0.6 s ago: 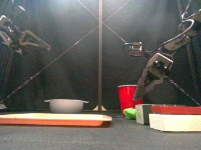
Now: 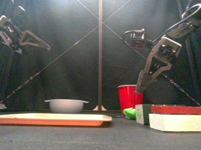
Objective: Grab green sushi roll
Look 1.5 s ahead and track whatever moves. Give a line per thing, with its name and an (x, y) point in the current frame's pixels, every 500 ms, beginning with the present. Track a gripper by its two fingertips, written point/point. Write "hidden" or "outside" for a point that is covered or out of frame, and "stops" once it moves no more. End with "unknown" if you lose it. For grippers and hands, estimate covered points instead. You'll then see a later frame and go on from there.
right gripper: (136, 92)/(138, 93) (145, 96)/(148, 97) (149, 107)/(157, 109) (150, 111)/(163, 114)

